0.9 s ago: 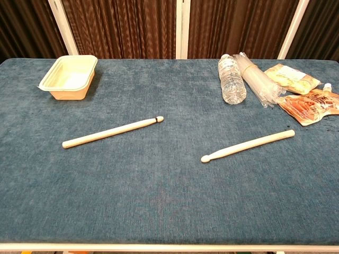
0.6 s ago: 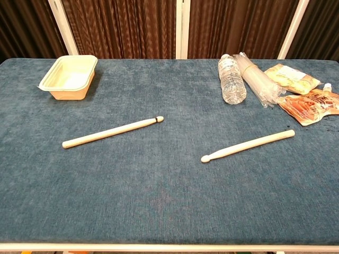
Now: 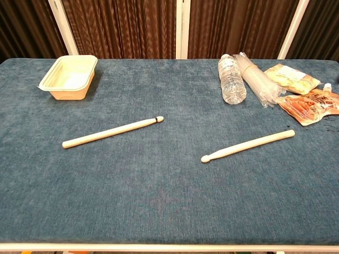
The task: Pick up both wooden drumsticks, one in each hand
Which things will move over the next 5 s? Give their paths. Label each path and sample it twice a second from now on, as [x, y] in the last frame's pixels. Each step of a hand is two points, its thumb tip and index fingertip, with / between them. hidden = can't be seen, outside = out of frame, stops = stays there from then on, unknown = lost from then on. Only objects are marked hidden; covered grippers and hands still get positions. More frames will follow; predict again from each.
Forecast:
plain wooden drumstick: [248, 146] [248, 146] [248, 146] [248, 146] [251, 136] [270, 87] [304, 51] [307, 61] [306, 67] stops
left robot hand: outside outside outside outside outside outside [52, 124]/[66, 101] [89, 148]/[96, 128] [92, 149]/[92, 132] [95, 139]/[90, 133] [91, 144]/[89, 133]
right robot hand: outside [289, 147]/[274, 128] [277, 144]/[268, 132] [275, 145]/[268, 135] [277, 134]/[272, 127] [301, 92]/[297, 81] [335, 62]/[337, 49] [337, 72]/[334, 60] [335, 78]/[333, 67] [335, 80]/[333, 69] [337, 79]/[335, 69]

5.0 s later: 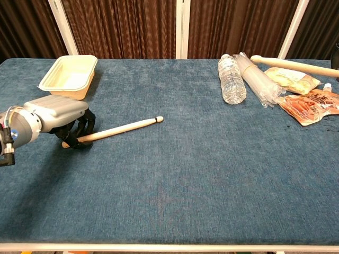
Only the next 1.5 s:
wooden drumstick with black band: [113, 132] [112, 129] [123, 102] [176, 72]
plain wooden drumstick: [308, 68] [308, 70] [310, 73] [236, 72]
left robot hand: [91, 144]/[89, 133] [90, 142]/[92, 132] [102, 121]/[100, 111] [145, 101]/[143, 90]
right robot hand: [337, 79]/[335, 69] [337, 81]/[334, 70] [338, 90]/[338, 77] [262, 108]/[263, 97]

